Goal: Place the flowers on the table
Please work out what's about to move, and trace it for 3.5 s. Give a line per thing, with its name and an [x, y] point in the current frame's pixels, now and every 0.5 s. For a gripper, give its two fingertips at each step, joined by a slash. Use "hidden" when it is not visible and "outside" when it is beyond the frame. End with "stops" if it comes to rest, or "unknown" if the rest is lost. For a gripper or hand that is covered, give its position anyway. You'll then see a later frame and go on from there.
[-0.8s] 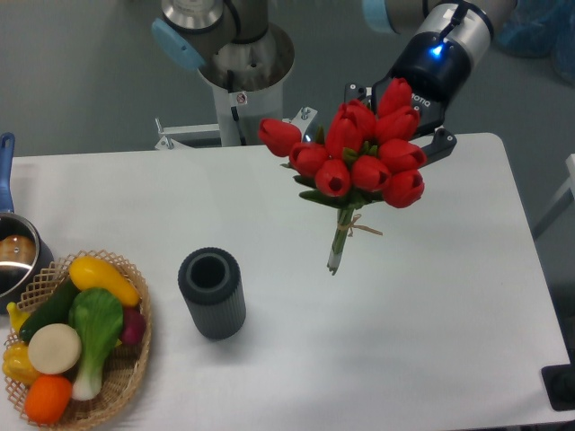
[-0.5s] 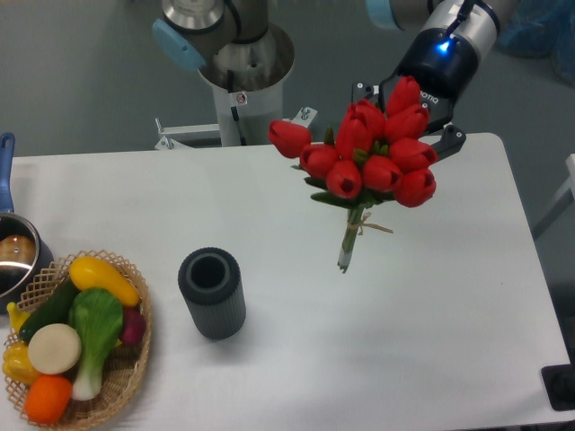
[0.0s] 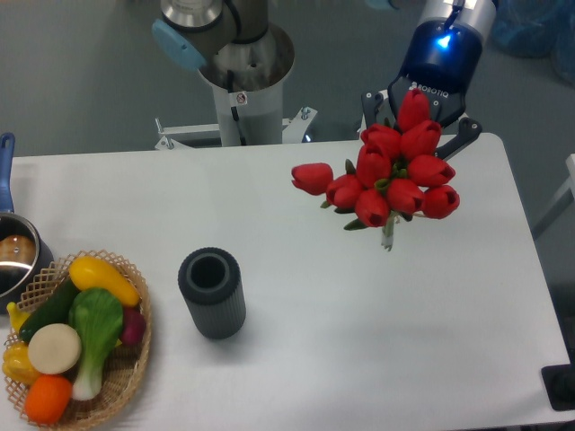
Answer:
red tulip bouquet: [387, 175] [378, 214] [370, 252] [361, 286] [352, 304] [345, 320] [347, 325] [348, 330]
gripper: [397, 191]/[376, 183] [420, 210]/[404, 207] [399, 241]/[385, 238] [377, 280]/[365, 274] [364, 301]/[352, 293] [361, 313]/[349, 305] [366, 320]/[345, 306] [394, 319]/[349, 292]

